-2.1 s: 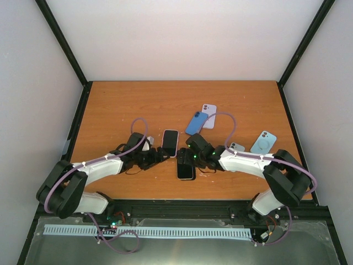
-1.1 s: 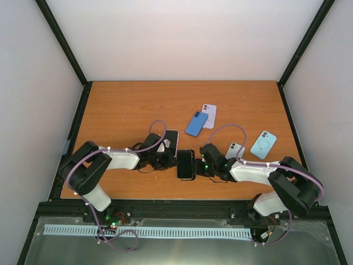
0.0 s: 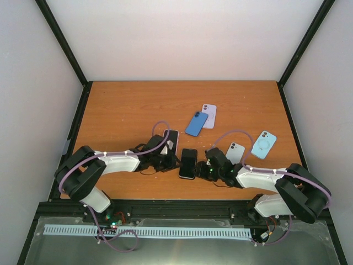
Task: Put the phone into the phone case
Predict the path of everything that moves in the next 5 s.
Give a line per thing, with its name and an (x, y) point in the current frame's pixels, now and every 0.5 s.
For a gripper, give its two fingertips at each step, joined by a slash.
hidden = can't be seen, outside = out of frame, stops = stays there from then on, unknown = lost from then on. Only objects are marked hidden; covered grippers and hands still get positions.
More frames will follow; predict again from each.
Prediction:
black phone: (188, 163) (189, 163) (188, 162) (188, 162) (188, 161) (187, 158) (185, 150) (181, 150) (181, 150) (183, 148) (185, 145)
black phone case: (188, 164) (189, 164) (188, 162) (188, 162) (188, 162) (187, 158) (185, 150) (181, 150) (181, 150) (183, 148) (185, 145)
robot's left gripper: (177, 166)/(182, 165) (181, 169)/(182, 169) (180, 169)/(183, 168) (180, 169)/(184, 167) (180, 170)/(184, 169) (174, 163)/(181, 159) (171, 151)/(175, 151) (174, 155)/(175, 155) (175, 155)/(175, 155) (175, 155)/(175, 155) (177, 158)/(177, 157)
robot's right gripper: (191, 170)/(197, 172) (190, 169)/(195, 172) (190, 166)/(194, 169) (189, 167)/(192, 169) (191, 167)/(193, 169) (191, 164)/(192, 164) (191, 158)/(192, 158) (189, 159)/(189, 159) (189, 159)/(189, 158) (190, 157)/(190, 157) (191, 154)/(191, 154)

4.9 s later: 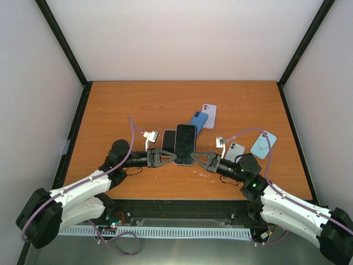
black phone: (185, 145) (185, 145) (182, 154) (182, 157) (182, 161) (182, 165) (181, 167) (181, 167) (181, 166) (182, 160) (181, 157)
black phone case: (185, 145) (185, 145) (182, 154) (182, 157) (182, 161) (182, 165) (181, 167) (181, 167) (181, 166) (182, 160) (181, 157)
robot's left gripper: (176, 157)/(176, 156) (177, 158)/(177, 157) (173, 149)/(174, 149) (173, 147)/(173, 147) (175, 152)/(175, 152) (175, 153)/(175, 154) (176, 149)/(176, 150) (176, 150)/(176, 150) (174, 147)/(176, 149) (175, 154)/(177, 155) (176, 153)/(177, 153)
robot's right gripper: (191, 154)/(192, 154) (191, 154)/(191, 154) (190, 163)/(190, 163) (190, 165)/(190, 165) (192, 158)/(192, 157) (190, 152)/(190, 152) (189, 156)/(189, 155) (190, 154)/(190, 154) (191, 153)/(191, 153) (193, 147)/(193, 148) (193, 147)/(197, 150)

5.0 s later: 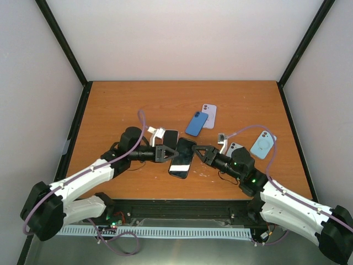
black phone: (183, 158) (156, 140) (145, 141) stops
black phone case: (183, 158) (156, 140) (145, 141) stops
light blue phone case: (263, 145) (263, 145) (263, 145) (263, 145) (263, 145) (263, 145) (263, 145) (262, 143) (257, 141) (228, 135) (200, 141)
robot's left gripper: (177, 153)/(178, 153) (153, 138)/(154, 137) (139, 138)/(140, 138) (136, 143)/(143, 138) (128, 136)/(141, 128) (130, 135)/(143, 130) (132, 135)/(144, 130) (132, 135)/(144, 130) (133, 135)/(145, 131) (144, 133)/(149, 130) (162, 134)/(163, 134)
robot's right gripper: (193, 147)/(196, 149) (199, 149)/(210, 154) (202, 151)/(216, 156) (205, 153)/(221, 158) (212, 145)/(230, 149) (245, 143)/(262, 151) (255, 140)/(271, 150) (253, 142)/(268, 151) (250, 141)/(262, 149) (219, 134)/(228, 140) (197, 145)/(201, 146)

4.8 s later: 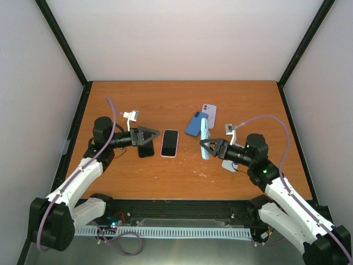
light blue phone case: (205, 139) (190, 146) (182, 149) (175, 153) (166, 164) (162, 170) (163, 171) (163, 171) (164, 171) (170, 174) (175, 177)
pale blue-grey phone: (233, 157) (233, 157) (233, 157) (233, 157) (233, 157) (233, 157) (233, 157) (233, 156) (233, 157) (222, 156) (212, 153)
robot's left gripper: (158, 134)/(159, 133) (179, 135)/(180, 134) (183, 135)/(183, 135) (179, 139)/(179, 139) (168, 155)/(168, 155) (167, 161)/(170, 161) (165, 160)/(172, 158) (150, 158)/(159, 155) (159, 165)/(163, 163) (168, 169)/(176, 166) (179, 155)/(185, 153)
robot's right gripper: (201, 142)/(206, 144) (185, 150)/(189, 151) (183, 152)/(189, 153) (199, 151)/(214, 156) (224, 152)/(244, 160) (224, 156)/(243, 163) (224, 153)/(240, 160) (224, 153)/(240, 159) (225, 154)/(239, 159) (219, 158)/(232, 163) (207, 147)/(216, 151)

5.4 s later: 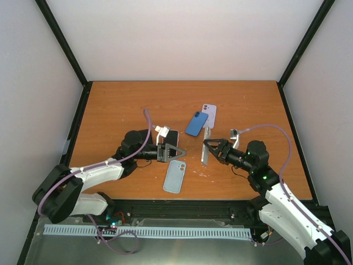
pale blue-grey phone: (206, 146) (197, 147) (194, 146) (194, 144) (193, 144) (193, 147) (187, 153) (179, 166) (177, 175) stops
robot's left gripper: (185, 153)/(186, 154) (192, 153)/(192, 153) (194, 154)/(193, 153) (194, 154)/(192, 153) (195, 155)/(193, 153) (196, 156)/(194, 154) (188, 161)/(193, 159) (169, 178)/(181, 177) (171, 184)/(183, 184) (170, 182)/(184, 182) (169, 173)/(181, 172)
robot's right gripper: (205, 141)/(208, 147) (194, 144)/(197, 150) (192, 143)/(195, 148) (193, 142)/(196, 147) (193, 140)/(194, 146) (193, 141)/(194, 147) (201, 141)/(204, 149) (201, 144)/(207, 153) (199, 144)/(206, 154) (197, 147)/(206, 156) (195, 162)/(202, 166)

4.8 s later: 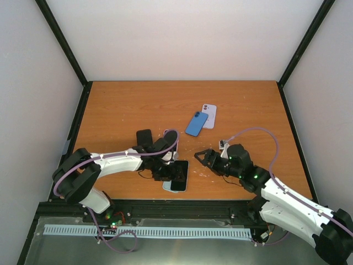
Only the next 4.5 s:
robot's left gripper: (170, 180)/(184, 180) (162, 172)/(174, 170) (166, 176)/(173, 175) (169, 179)/(175, 177) (172, 181)/(177, 179) (170, 176)/(175, 174) (169, 177)/(174, 175) stops
robot's right gripper: (195, 155)/(204, 162) (192, 171)/(197, 173) (188, 176)/(191, 178) (185, 176)/(187, 177) (184, 176)/(186, 177) (185, 173)/(193, 176) (181, 173)/(191, 177) (177, 171)/(186, 177) (177, 170)/(184, 177) (174, 173)/(178, 177)

